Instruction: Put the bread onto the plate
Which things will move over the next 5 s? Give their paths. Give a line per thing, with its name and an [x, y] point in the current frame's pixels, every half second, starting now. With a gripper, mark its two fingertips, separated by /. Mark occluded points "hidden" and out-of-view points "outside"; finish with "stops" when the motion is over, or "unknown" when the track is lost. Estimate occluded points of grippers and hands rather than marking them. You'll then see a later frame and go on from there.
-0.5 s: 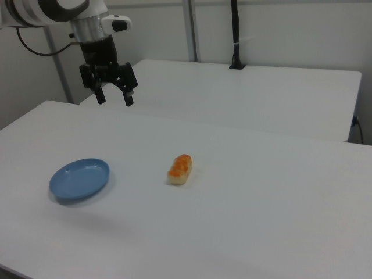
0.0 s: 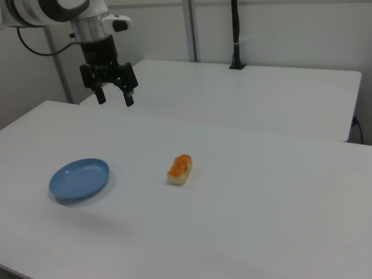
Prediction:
orange-topped bread: [180, 169] [180, 169] [180, 169] [179, 169] [179, 169] [179, 169] [148, 166] [111, 163] [89, 167] [81, 173] [81, 176]
gripper: [130, 105]/[105, 103] [130, 105]/[105, 103] [141, 108]/[115, 107] [170, 138]/[145, 137] [185, 163]/[161, 161] [192, 175]/[174, 172] [175, 159]/[169, 158] [117, 162]/[110, 162] [94, 176]/[88, 176] [89, 179]/[80, 177] [94, 171]/[77, 166]

